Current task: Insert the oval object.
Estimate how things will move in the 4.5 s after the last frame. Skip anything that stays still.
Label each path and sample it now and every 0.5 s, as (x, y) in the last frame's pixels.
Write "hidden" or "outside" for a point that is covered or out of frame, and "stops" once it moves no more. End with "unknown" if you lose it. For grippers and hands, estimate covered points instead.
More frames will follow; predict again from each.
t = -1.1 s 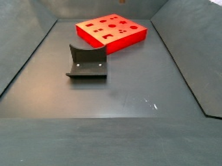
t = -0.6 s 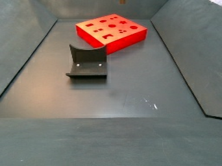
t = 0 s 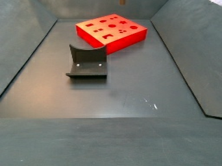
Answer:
brown oval peg: (122, 2) hidden hidden hidden hidden hidden (106, 1) (104, 4) (103, 6) (102, 9)

